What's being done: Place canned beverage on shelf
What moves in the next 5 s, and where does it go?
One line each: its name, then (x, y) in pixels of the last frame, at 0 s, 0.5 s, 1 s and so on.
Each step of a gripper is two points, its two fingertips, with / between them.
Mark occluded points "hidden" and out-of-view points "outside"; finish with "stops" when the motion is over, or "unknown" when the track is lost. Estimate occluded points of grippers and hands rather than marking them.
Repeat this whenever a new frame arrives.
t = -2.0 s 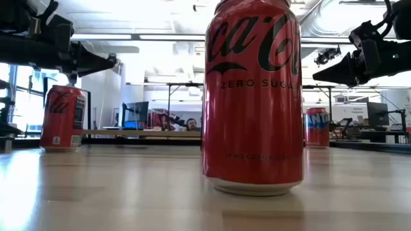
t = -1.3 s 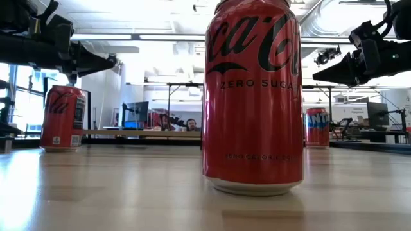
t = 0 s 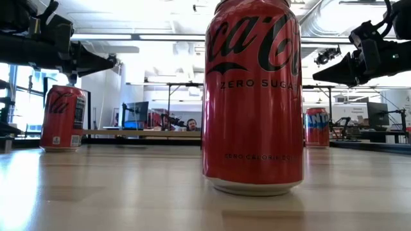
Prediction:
robot's left gripper: (114, 65)/(114, 65) (114, 65)/(114, 65) (114, 65)/(114, 64) (114, 60)/(114, 60) (114, 51)/(114, 51) (112, 37)/(112, 37) (108, 19)/(108, 19) (106, 10)/(106, 10) stops
robot's right gripper: (312, 93)/(312, 93) (312, 93)/(312, 93) (312, 93)/(312, 93) (310, 82)/(310, 82) (301, 61)/(301, 61) (274, 83)/(275, 85) (265, 79)/(275, 88) (262, 102)/(275, 104) (259, 111)/(271, 113) (272, 110)/(276, 110) (294, 143)/(284, 137)

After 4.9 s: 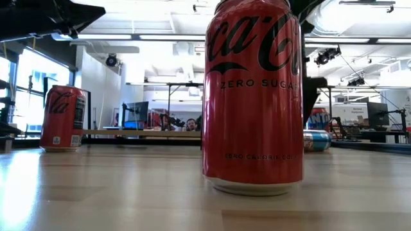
slim blue Red Bull can: (311, 141) (316, 141) (319, 141) hidden hidden (209, 117) (206, 118) (203, 119) (197, 119) (195, 119) (194, 119)
robot's left gripper: (106, 11)/(106, 11) (106, 11)/(106, 11) (105, 8)/(105, 8) (103, 2)/(103, 2) (112, 5)/(112, 5) (120, 14)/(120, 14) (119, 13)/(119, 13) (121, 17)/(120, 16) (122, 27)/(121, 24) (123, 36)/(121, 33) (121, 35)/(118, 32)
robot's right gripper: (298, 142)/(289, 138) (292, 156)/(282, 152) (291, 164)/(282, 160) (237, 87)/(235, 90) (209, 77)/(211, 81) (194, 107)/(196, 110) (187, 114)/(193, 119) (181, 120)/(190, 122) (164, 97)/(174, 101) (172, 87)/(181, 89) (190, 92)/(199, 96)

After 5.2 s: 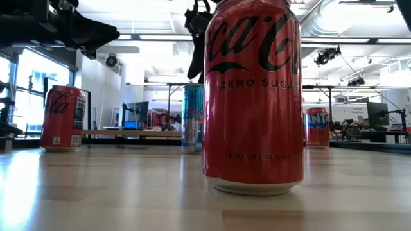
slim blue Red Bull can: (194, 119) (194, 119) (187, 109) (187, 106) (186, 102) (185, 102) (187, 109) stops
robot's right gripper: (190, 95)/(200, 98) (186, 109)/(195, 110) (180, 96)/(187, 99) (177, 52)/(184, 57) (177, 79)/(183, 82) (183, 95)/(189, 97) (184, 102)/(190, 103) (179, 99)/(188, 100) (184, 89)/(189, 88) (189, 102)/(189, 102) (186, 96)/(186, 96)

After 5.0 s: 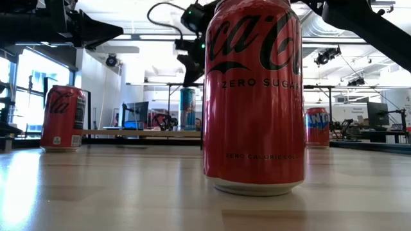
robot's left gripper: (124, 32)/(124, 31) (124, 32)/(124, 32) (124, 32)/(124, 32) (125, 34)/(125, 33) (125, 34)/(125, 34) (125, 36)/(125, 36) (126, 35)/(125, 34) (158, 49)/(158, 49) (197, 60)/(192, 56) (218, 62)/(211, 48) (222, 65)/(216, 47)
robot's right gripper: (186, 96)/(186, 96) (198, 91)/(198, 91) (196, 95)/(196, 95) (196, 100)/(196, 100) (186, 103)/(186, 103) (174, 79)/(174, 79) (174, 71)/(174, 71) (238, 73)/(238, 73) (250, 77)/(250, 77) stops

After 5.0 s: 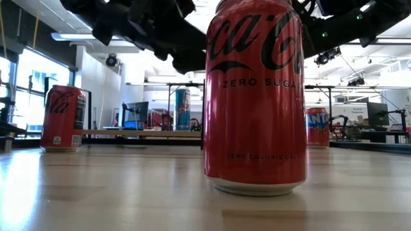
tall white beverage can: hidden hidden hidden (175, 76) (132, 80) (125, 92) (131, 101) (139, 101) (146, 103) stops
robot's left gripper: (222, 65)/(216, 47) (238, 68)/(236, 49) (242, 68)/(244, 56) (191, 50)/(186, 42) (135, 54)/(142, 55) (147, 83)/(151, 81) (147, 90)/(150, 89) (152, 83)/(154, 79) (154, 86)/(156, 83) (151, 68)/(153, 64) (154, 55)/(158, 51)

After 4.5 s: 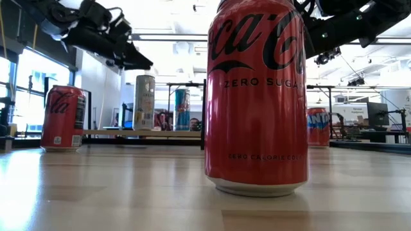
tall white beverage can: (144, 103) (144, 103) (143, 103) (140, 103) (136, 103) (135, 103) (142, 104) stops
robot's left gripper: (151, 68)/(153, 64) (154, 55)/(158, 51) (168, 79)/(168, 79) (170, 99)/(170, 99) (154, 102)/(154, 102) (168, 95)/(168, 95) (161, 105)/(161, 105) (148, 88)/(148, 88) (160, 60)/(160, 60) (161, 72)/(161, 72) (166, 85)/(166, 85)

